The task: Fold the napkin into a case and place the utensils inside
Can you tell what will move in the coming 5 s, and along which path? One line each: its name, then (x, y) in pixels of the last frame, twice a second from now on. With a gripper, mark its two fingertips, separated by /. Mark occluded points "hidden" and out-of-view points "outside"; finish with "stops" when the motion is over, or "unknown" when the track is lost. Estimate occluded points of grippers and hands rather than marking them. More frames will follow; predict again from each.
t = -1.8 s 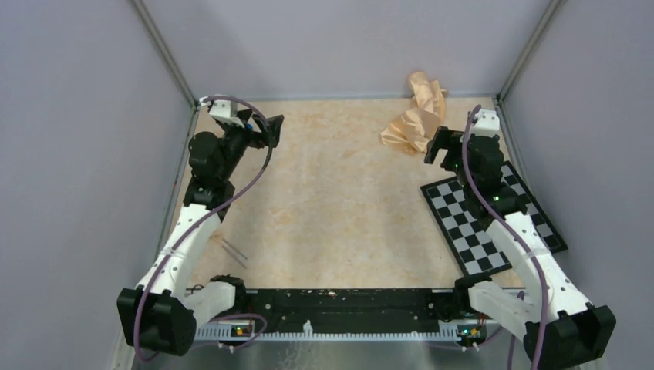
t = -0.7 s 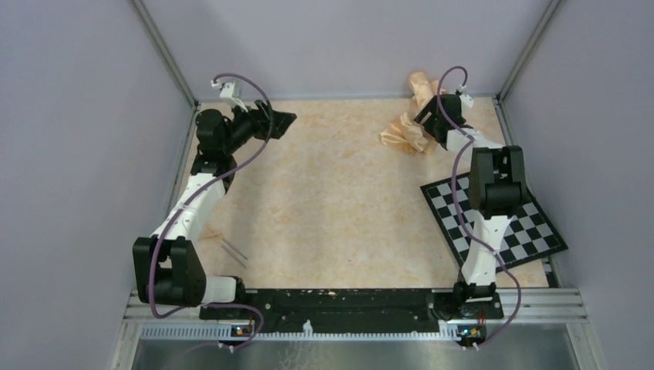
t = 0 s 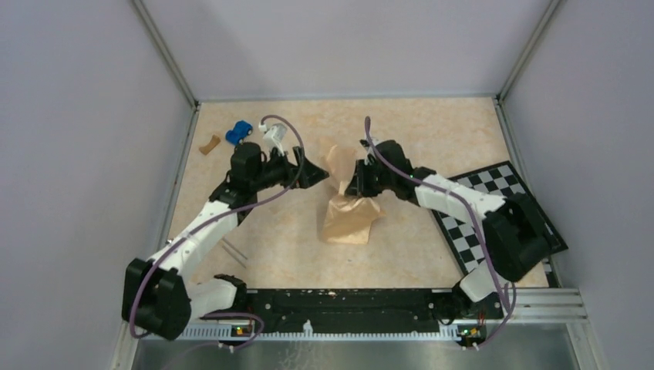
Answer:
peach cloth napkin: (347, 201) (340, 220) (336, 231) (351, 187) (344, 206) (341, 221) (341, 221) (341, 221) (341, 220) (339, 194) (335, 176)
robot's left gripper: (311, 173)/(328, 173) (288, 216)/(309, 207) (284, 210)/(305, 203) (305, 157)/(305, 157) (261, 192)/(282, 185) (274, 192)/(296, 186) (293, 163)/(313, 162) (286, 167)/(307, 167) (292, 166)/(292, 166) (279, 131)/(279, 131) (223, 140)/(223, 140)
robot's right gripper: (347, 192)/(349, 192) (353, 225)/(369, 222) (355, 243)/(369, 239) (376, 182)/(376, 182) (349, 257)/(367, 242) (379, 206)/(403, 207) (402, 208)/(426, 213) (403, 209)/(426, 213) (410, 202)/(411, 202) (414, 155)/(414, 155) (440, 152)/(440, 152)

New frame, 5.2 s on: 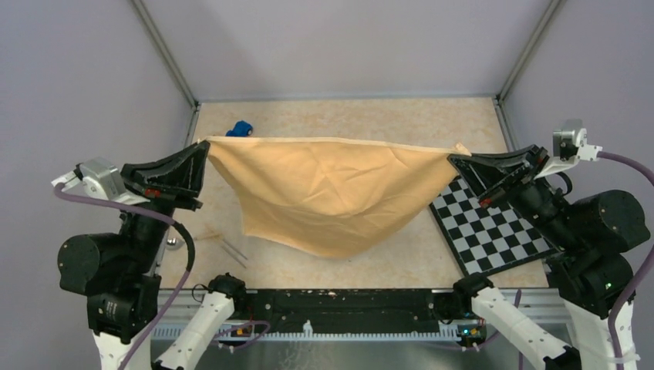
robot's left gripper: (206, 137)/(206, 137) (260, 106)/(260, 106) (257, 123)/(281, 120) (285, 194)/(307, 189) (276, 212)/(299, 204) (264, 199)/(288, 190) (261, 223)/(284, 207) (261, 230)/(281, 212) (259, 234)/(280, 216) (254, 246)/(274, 230) (258, 257)/(267, 249)
robot's right gripper: (450, 150)/(450, 150) (411, 121)/(411, 121) (383, 124)/(402, 125) (374, 188)/(394, 187) (370, 175)/(389, 173) (381, 185)/(401, 187) (420, 245)/(434, 252) (418, 244)/(429, 250) (418, 248)/(426, 252) (421, 250)/(421, 250) (418, 246)/(418, 246)

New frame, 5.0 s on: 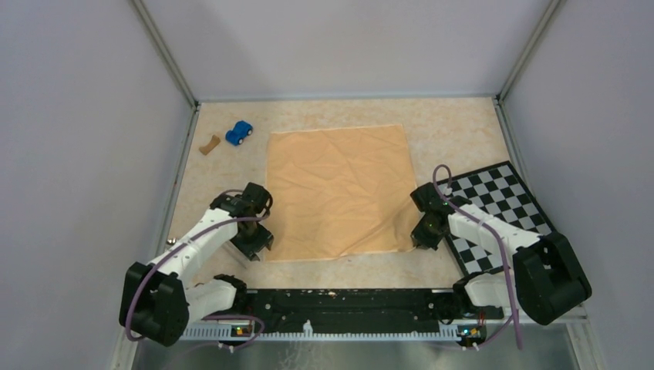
peach cloth napkin: (340, 192) (340, 192) (340, 192) (340, 192) (340, 191) (337, 190) (326, 205) (341, 209) (342, 193) (342, 201) (342, 209)
robot's left gripper: (258, 258)/(268, 249) (261, 268)/(271, 257) (260, 268)/(271, 256) (261, 262)/(272, 251) (271, 256)/(271, 256) (265, 203)/(265, 203) (205, 158)/(205, 158) (262, 117)/(262, 117) (283, 142)/(283, 142) (270, 163)/(270, 163) (272, 219)/(272, 219)
robot's right gripper: (417, 246)/(417, 246) (415, 244)/(415, 244) (415, 244)/(415, 244) (415, 244)/(415, 244) (415, 244)/(415, 244) (405, 206)/(405, 206) (445, 181)/(445, 181) (424, 126)/(424, 126) (399, 134)/(399, 134) (403, 159)/(403, 159) (409, 210)/(409, 210)

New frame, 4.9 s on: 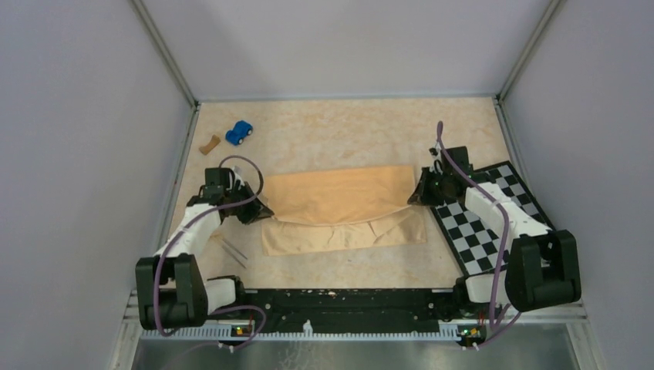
robot's left gripper: (272, 213)/(272, 213) (270, 220)/(270, 220) (269, 240)/(269, 240) (278, 248)/(278, 248) (265, 230)/(265, 230) (262, 235)/(262, 235) (264, 242)/(264, 242) (248, 231)/(261, 218) (261, 240)/(275, 226) (255, 219)/(272, 204) (265, 182)/(281, 169)
robot's right gripper: (410, 202)/(410, 202) (410, 211)/(410, 211) (415, 219)/(415, 219) (408, 229)/(408, 229) (409, 222)/(409, 222) (411, 221)/(411, 221) (410, 223)/(410, 223) (407, 216)/(419, 221) (397, 214)/(407, 219) (397, 199)/(411, 206) (379, 167)/(390, 174)

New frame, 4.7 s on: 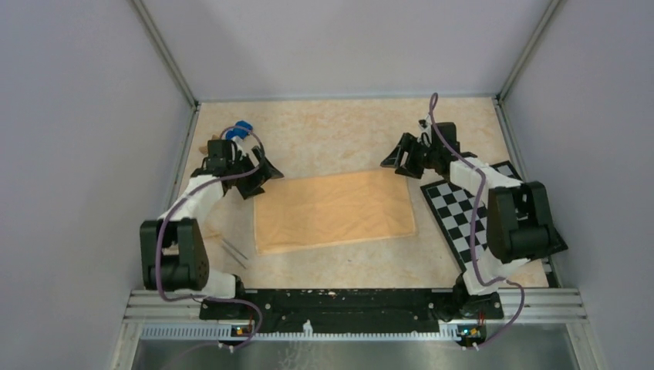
peach cloth napkin: (334, 210) (333, 209) (331, 209) (330, 208) (330, 208) (330, 208) (332, 208) (344, 204) (361, 200) (356, 202) (340, 206)
robot's left gripper: (265, 189)/(281, 175) (260, 183)/(276, 169) (257, 177)/(275, 163) (251, 183)/(272, 172) (266, 160)/(290, 159) (271, 156)/(294, 157) stops
robot's right gripper: (382, 165)/(395, 171) (384, 164)/(396, 170) (379, 159)/(392, 165) (387, 178)/(403, 182) (396, 184)/(412, 185) (394, 199)/(407, 198) (399, 200)/(401, 200) (402, 183)/(402, 183) (429, 167)/(429, 167) (382, 182)/(382, 182) (344, 195)/(344, 195)

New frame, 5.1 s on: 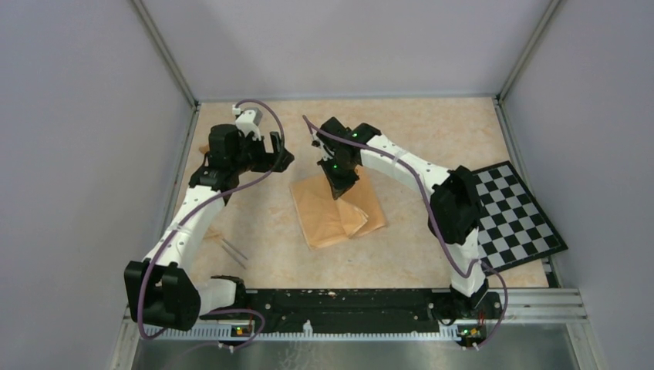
robot's left gripper: (269, 155)/(293, 156) (268, 154)/(292, 156) (268, 155)/(292, 156) (267, 155)/(292, 156) (261, 160)/(286, 159) (297, 192)/(316, 190) (292, 192)/(314, 189) (298, 185)/(320, 185) (294, 225)/(315, 221) (295, 240)/(307, 235) (298, 240)/(305, 237)
robot's right gripper: (335, 198)/(335, 198) (326, 203)/(326, 203) (325, 203)/(325, 203) (320, 201)/(320, 201) (317, 209)/(326, 206) (361, 225)/(365, 225) (371, 194)/(382, 193) (382, 214)/(393, 215) (368, 179)/(377, 179) (377, 227)/(386, 228) (377, 235)/(381, 236)

